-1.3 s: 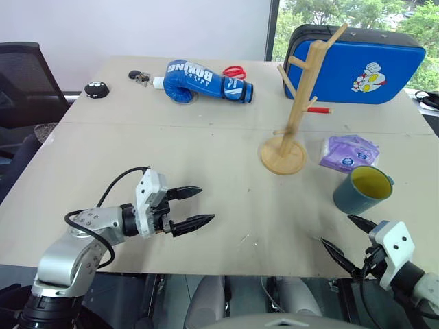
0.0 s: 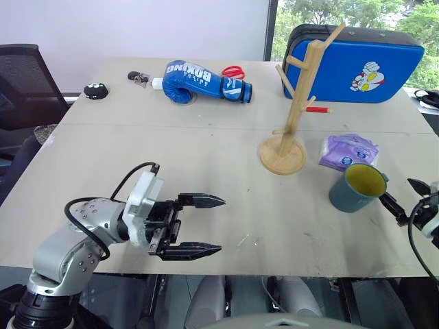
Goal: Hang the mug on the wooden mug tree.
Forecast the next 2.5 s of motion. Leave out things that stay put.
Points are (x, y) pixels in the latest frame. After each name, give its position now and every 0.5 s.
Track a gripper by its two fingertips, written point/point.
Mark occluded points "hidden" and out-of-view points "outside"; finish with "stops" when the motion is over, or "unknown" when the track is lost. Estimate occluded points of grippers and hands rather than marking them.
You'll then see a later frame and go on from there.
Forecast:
teal mug with yellow interior: (358, 188) (345, 185) (347, 181) (339, 141) (312, 131) (307, 136)
left gripper: (226, 202)/(222, 247) (221, 199)/(218, 245) (219, 189)/(218, 234) (212, 176)/(215, 216) (205, 180)/(214, 218) (200, 164)/(213, 202)
right gripper: (407, 179)/(374, 189) (371, 171)/(359, 178) (366, 162)/(362, 168) (357, 116)/(354, 123) (326, 104)/(324, 110) (349, 117)/(333, 138)

